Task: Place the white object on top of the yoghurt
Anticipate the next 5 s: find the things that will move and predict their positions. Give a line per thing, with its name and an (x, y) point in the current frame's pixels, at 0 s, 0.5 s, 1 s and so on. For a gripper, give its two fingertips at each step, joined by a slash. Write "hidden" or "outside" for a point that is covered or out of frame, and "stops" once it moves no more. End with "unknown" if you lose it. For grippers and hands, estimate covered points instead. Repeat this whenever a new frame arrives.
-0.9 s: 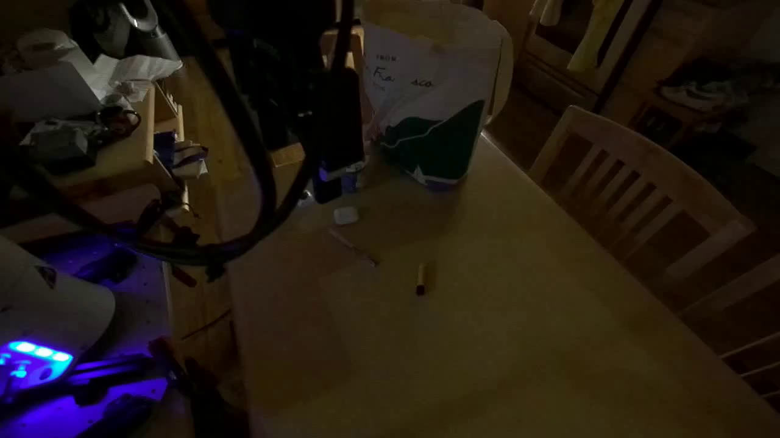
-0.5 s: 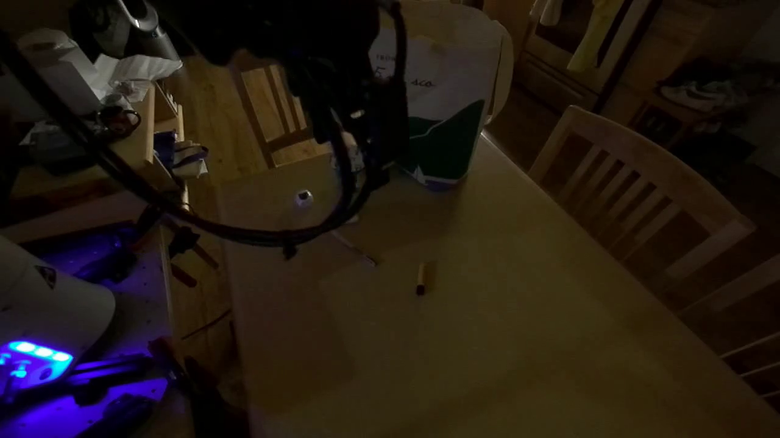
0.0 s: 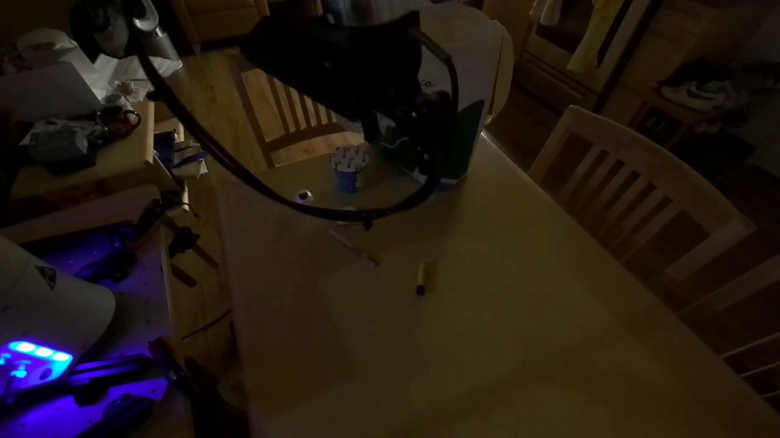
gripper: (424, 170)/(376, 142) (421, 171)/(374, 144) (413, 183)/(374, 152) (413, 190)/(378, 159) (382, 212)/(365, 180) (378, 219)/(364, 187) (374, 222)/(361, 195) (379, 218)/(365, 194) (374, 223)/(361, 198) (352, 220)/(342, 195) (349, 222)/(340, 196)

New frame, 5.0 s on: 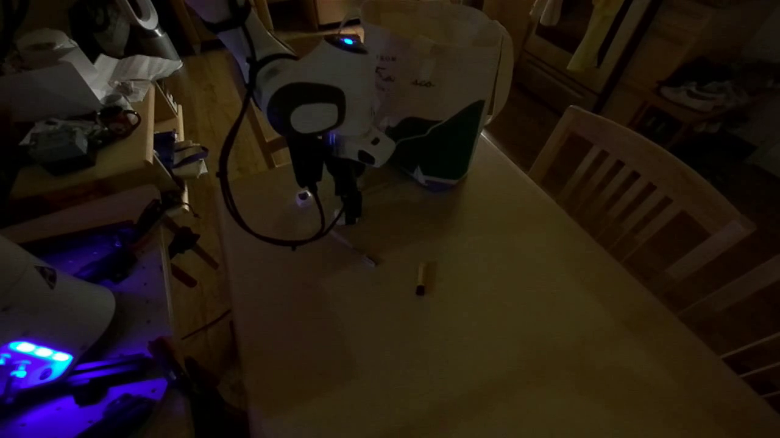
white earbud case: (346, 215) (346, 215) (347, 216) (352, 214) (376, 186) (391, 151) (381, 139) (362, 139) (349, 139) (346, 150) (346, 154)
gripper: (349, 222)/(340, 196) (344, 228)/(338, 208) (343, 226)/(338, 212) (348, 229)/(341, 216) (379, 195)/(366, 187) (405, 153)/(388, 150) (383, 152)/(365, 148) (360, 164)/(341, 159) (356, 156)/(337, 152) (352, 157)/(328, 152) (366, 162)/(328, 153)

